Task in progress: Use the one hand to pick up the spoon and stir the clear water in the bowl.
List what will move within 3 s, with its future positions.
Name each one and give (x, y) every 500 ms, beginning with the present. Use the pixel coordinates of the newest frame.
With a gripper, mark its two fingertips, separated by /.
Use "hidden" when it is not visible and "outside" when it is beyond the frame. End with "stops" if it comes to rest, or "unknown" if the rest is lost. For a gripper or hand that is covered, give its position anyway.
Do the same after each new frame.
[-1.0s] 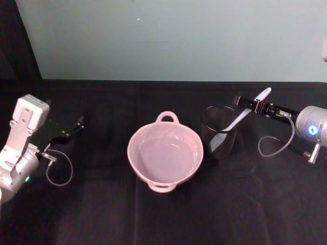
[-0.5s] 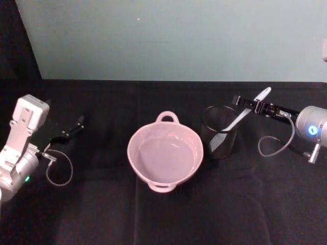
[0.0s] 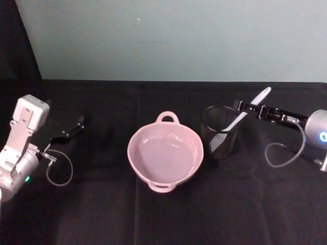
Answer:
robot's right gripper: (235, 105)/(261, 111) (244, 115)/(273, 117) (266, 128)/(299, 127) (291, 127)/(325, 127) (293, 129)/outside (297, 124)/outside (296, 124)/outside

